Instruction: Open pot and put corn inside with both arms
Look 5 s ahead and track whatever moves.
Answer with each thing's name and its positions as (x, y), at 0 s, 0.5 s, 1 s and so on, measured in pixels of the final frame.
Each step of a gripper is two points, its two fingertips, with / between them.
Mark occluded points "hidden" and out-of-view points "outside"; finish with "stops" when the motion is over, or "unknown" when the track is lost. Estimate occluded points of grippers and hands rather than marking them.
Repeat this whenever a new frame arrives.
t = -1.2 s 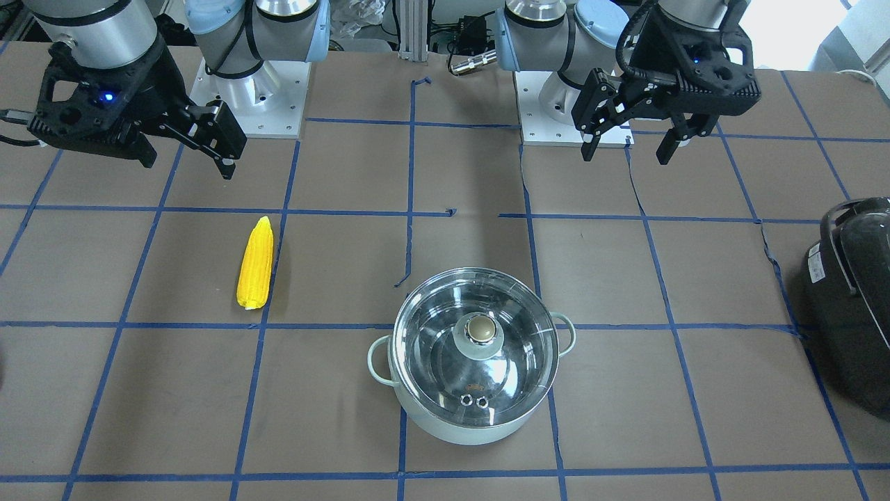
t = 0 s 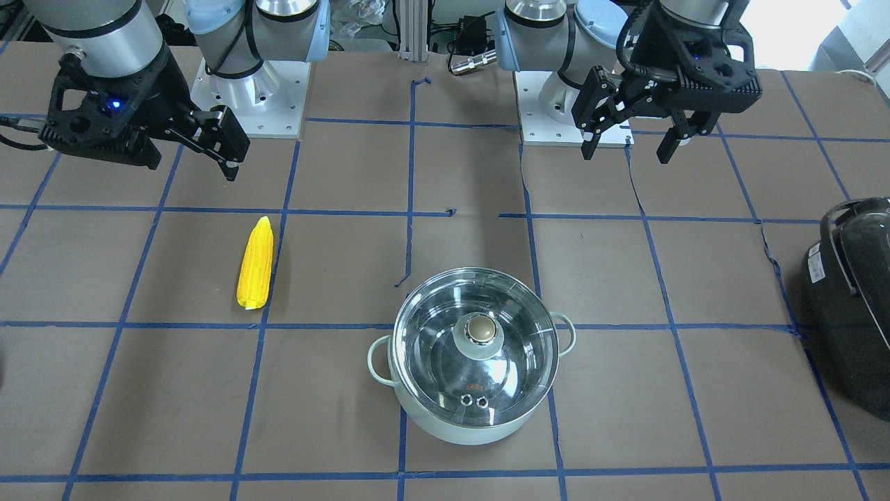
yellow corn cob: (256, 263) (256, 263) (256, 263) (256, 263) (256, 263) (256, 263) (256, 263) (253, 264) (249, 265) (278, 280) (337, 307)
glass pot lid: (474, 345) (474, 345) (474, 345) (474, 345) (474, 345) (474, 345) (474, 345) (481, 344) (490, 343) (529, 340) (595, 335)
robot's left gripper: (657, 161)/(588, 157) (662, 169)/(592, 166) (652, 188)/(580, 186) (552, 286)/(479, 285) (508, 331)/(443, 331) (504, 341)/(442, 342) (504, 328)/(447, 330) (492, 335)/(459, 336) (498, 328)/(464, 328) (547, 321)/(512, 320) (658, 316)/(625, 318)
robot's right gripper: (232, 175)/(161, 164) (231, 179)/(161, 167) (235, 183)/(166, 172) (251, 207)/(189, 196) (273, 250)/(218, 244) (287, 248)/(237, 245) (283, 250)/(235, 246) (280, 266)/(233, 261) (268, 278)/(239, 276) (252, 289)/(227, 287) (290, 299)/(264, 295)

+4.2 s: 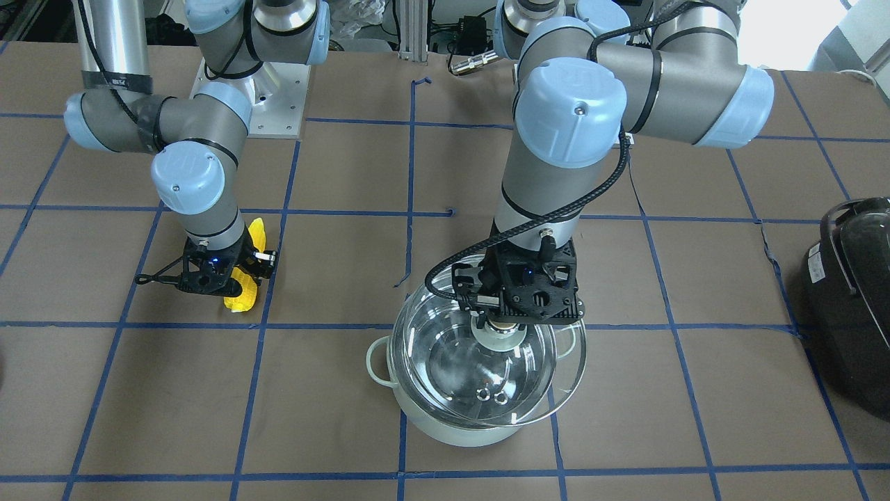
yellow corn cob: (248, 266) (307, 293) (366, 320) (425, 348) (456, 350) (473, 354) (467, 358) stops
glass pot lid: (495, 342) (561, 337) (627, 332) (693, 327) (696, 327) (695, 328) (689, 332) (685, 334) stops
robot's left gripper: (514, 323)/(478, 322) (601, 320)/(566, 321) (700, 315)/(669, 316) (718, 319)/(691, 318) (716, 315)/(691, 315) (712, 323)/(688, 324) (706, 326)/(681, 327) (702, 325)/(678, 326) (713, 321)/(675, 324) (714, 300)/(665, 305) (681, 234)/(619, 240)
robot's right gripper: (258, 281)/(234, 278) (261, 294)/(234, 291) (342, 317)/(317, 312) (430, 365)/(405, 359) (487, 369)/(463, 363) (489, 344)/(447, 337) (475, 321)/(414, 312) (374, 292)/(305, 284) (237, 204)/(158, 198) (228, 173)/(154, 167) (230, 163)/(157, 158)

